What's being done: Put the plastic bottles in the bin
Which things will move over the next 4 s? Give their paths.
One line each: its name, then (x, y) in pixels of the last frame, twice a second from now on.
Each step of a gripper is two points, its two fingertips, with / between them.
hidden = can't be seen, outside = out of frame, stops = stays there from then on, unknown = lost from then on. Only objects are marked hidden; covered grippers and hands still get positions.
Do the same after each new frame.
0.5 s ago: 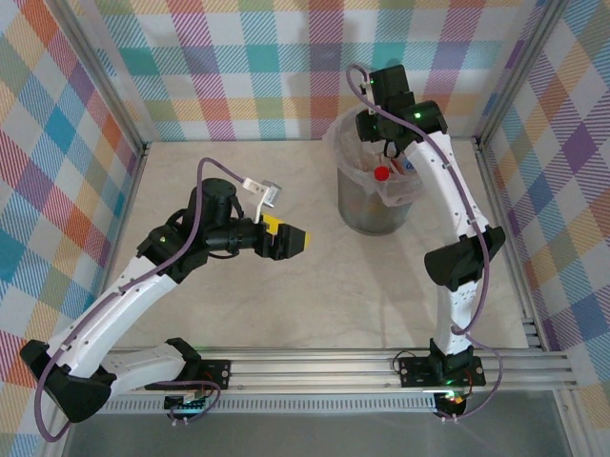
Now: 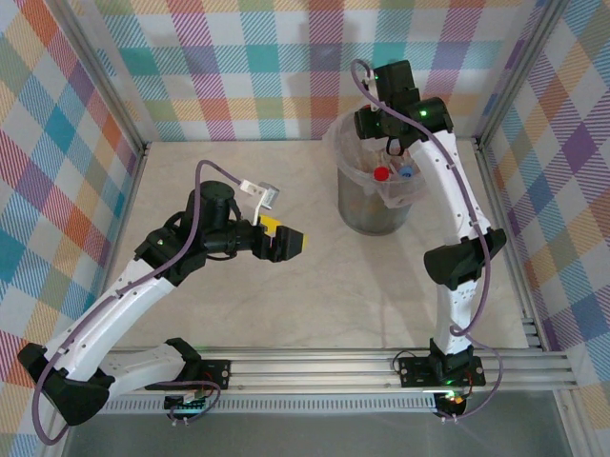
robot's left gripper: (281, 226)/(306, 239) (271, 219)/(299, 234) (245, 212)/(278, 229) (208, 222)/(247, 232) (184, 247)/(222, 248) (179, 250)/(216, 248) (190, 241)/(225, 241) (198, 231)/(231, 232) (194, 223)/(226, 222)
robot's right gripper: (365, 122)/(384, 117) (367, 134)/(402, 126) (384, 187)/(423, 179) (389, 214)/(427, 208) (398, 228)/(435, 227) (409, 227)/(444, 229) (411, 221)/(444, 223) (408, 214)/(440, 216) (408, 216)/(441, 219)

